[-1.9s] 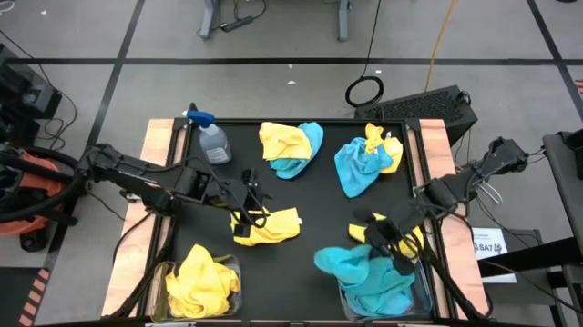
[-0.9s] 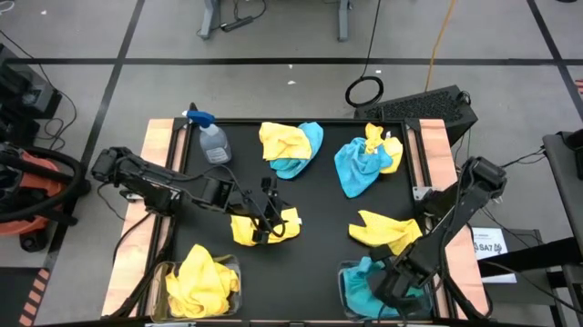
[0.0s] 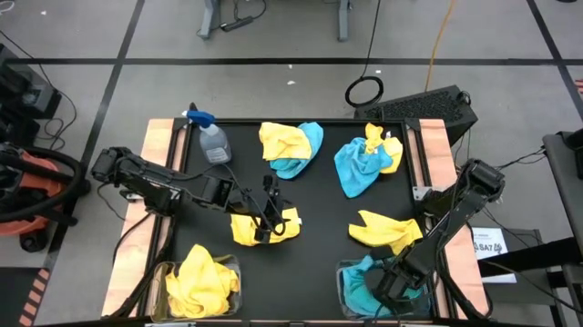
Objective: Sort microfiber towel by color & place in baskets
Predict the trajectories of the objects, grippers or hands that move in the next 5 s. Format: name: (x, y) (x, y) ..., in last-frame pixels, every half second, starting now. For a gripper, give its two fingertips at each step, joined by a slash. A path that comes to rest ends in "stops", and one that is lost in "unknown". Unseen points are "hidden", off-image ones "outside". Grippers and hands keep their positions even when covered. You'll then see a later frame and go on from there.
teal microfiber towel: (375, 288) (370, 288) (372, 283) (375, 278) (377, 273) (375, 276) (374, 275) (377, 274) (381, 272) stops
clear plastic basket: (383, 289) (383, 289) (385, 284) (387, 279) (390, 273) stops
robot's left gripper: (293, 205)/(291, 220) (294, 203)/(291, 219) (294, 204)/(292, 219) (297, 209)/(295, 224) (297, 208)/(295, 223) (297, 208)/(295, 223) (296, 208)/(293, 223) (296, 208)/(293, 223) (295, 208)/(292, 223) (287, 209)/(285, 223) (262, 217)/(260, 230)
robot's right gripper: (382, 289)/(380, 283) (388, 291)/(384, 278) (377, 298)/(372, 289) (365, 299)/(364, 298) (365, 296)/(365, 296) (367, 293)/(367, 293) (371, 287)/(371, 286) (369, 278)/(367, 271) (371, 283)/(368, 269) (373, 281)/(370, 266) (370, 277)/(366, 262)

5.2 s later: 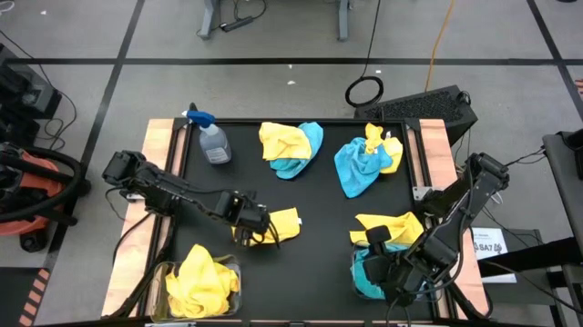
yellow microfiber towel: (266, 227) (266, 227) (266, 227) (265, 226) (272, 233) (246, 261) (222, 272) (207, 279) stops
robot's left gripper: (254, 216)/(252, 229) (252, 214)/(249, 235) (257, 215)/(255, 235) (255, 227)/(254, 232) (263, 236)/(262, 237) (232, 261)/(231, 263) (203, 283)/(203, 285) (193, 288)/(193, 290) (198, 288)/(198, 291) (201, 288)/(201, 291) (196, 283)/(197, 298)
robot's right gripper: (368, 274)/(364, 259) (365, 273)/(360, 258) (362, 275)/(357, 260) (361, 277)/(356, 262) (356, 277)/(352, 262) (347, 271)/(341, 256) (337, 265)/(331, 251) stops

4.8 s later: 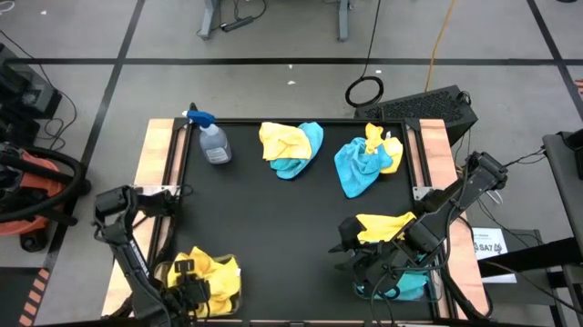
robot's left gripper: (198, 283)/(199, 294) (192, 285)/(193, 303) (219, 260)/(218, 279) (246, 214)/(249, 230) (272, 194)/(273, 209) (284, 173)/(285, 188) (297, 181)/(296, 196) (310, 197)/(309, 212) (318, 211)/(317, 226) (320, 216)/(318, 231) (321, 217)/(319, 233)
robot's right gripper: (335, 265)/(330, 251) (335, 265)/(330, 251) (335, 263)/(329, 250) (329, 246)/(325, 233) (333, 219)/(330, 206) (339, 201)/(336, 189) (342, 185)/(340, 174) (350, 178)/(348, 167) (355, 177)/(354, 167) (352, 181)/(352, 171) (349, 183)/(349, 178)

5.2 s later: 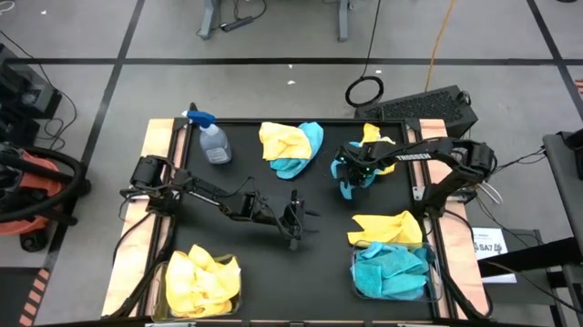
blue microfiber towel: (355, 168) (349, 163) (343, 154) (362, 185) (391, 209) (407, 224) (403, 237) (396, 241) (390, 251) (388, 259) (387, 262)
yellow microfiber towel: (378, 151) (370, 158) (365, 160) stops
robot's left gripper: (321, 217)/(319, 233) (321, 217)/(319, 232) (321, 216)/(319, 231) (321, 214)/(319, 230) (320, 211)/(320, 226) (320, 202)/(321, 217) (318, 195)/(321, 209) (318, 192)/(321, 206) (317, 192)/(321, 206) (317, 194)/(321, 208) (317, 199)/(320, 214)
robot's right gripper: (349, 182)/(349, 181) (344, 166)/(344, 166) (350, 147)/(350, 147) (367, 172)/(367, 172) (401, 197)/(401, 196) (419, 215)/(419, 215) (416, 232)/(416, 232) (402, 236)/(402, 236) (385, 246)/(385, 246) (387, 271)/(386, 270) (379, 270)/(378, 269)

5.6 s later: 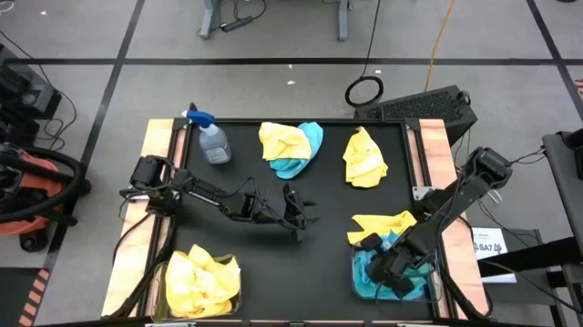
yellow microfiber towel: (284, 143) (284, 143) (284, 143) (284, 143) (284, 143) (284, 143) (285, 143) (286, 144) (286, 146) (286, 161) (257, 194)
robot's left gripper: (317, 205)/(320, 220) (316, 206)/(319, 220) (316, 204)/(319, 219) (308, 166)/(316, 179) (294, 140)/(304, 149) (283, 133)/(294, 139) (282, 135)/(291, 140) (292, 143)/(293, 143) (291, 136)/(291, 136) (276, 139)/(276, 139) (251, 177)/(251, 178)
robot's right gripper: (377, 274)/(376, 272) (387, 283)/(378, 271) (393, 273)/(385, 263) (371, 241)/(368, 228) (363, 229)/(361, 215) (353, 234)/(352, 221) (349, 237)/(348, 224) (348, 238)/(347, 224) (347, 235)/(347, 222) (344, 228)/(345, 215) (343, 227)/(344, 214)

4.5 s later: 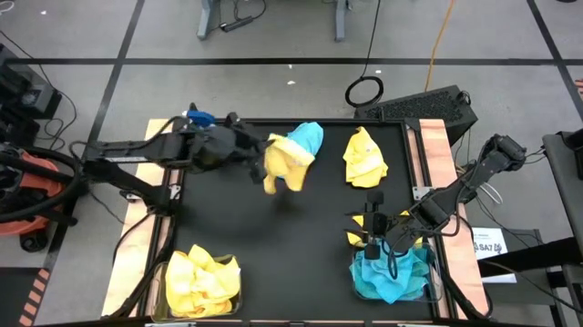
yellow microfiber towel: (286, 161) (257, 194) (228, 234) (203, 263) (205, 269) (207, 274) stops
robot's left gripper: (276, 139)/(276, 139) (251, 177)/(251, 178) (215, 224)/(215, 224) (182, 258)/(182, 259) (181, 276)/(181, 276) (200, 280)/(200, 280) (220, 285)/(220, 285) (234, 283)/(234, 283) (232, 285)/(232, 286) (230, 277)/(228, 288) (229, 271)/(226, 287)
robot's right gripper: (344, 228)/(345, 215) (343, 227)/(344, 214) (343, 226)/(344, 213) (342, 224)/(344, 211) (340, 217)/(342, 204) (339, 217)/(342, 204) (339, 219)/(341, 207) (336, 225)/(337, 213) (336, 233)/(336, 221) (334, 234)/(334, 222) (334, 229)/(334, 216)

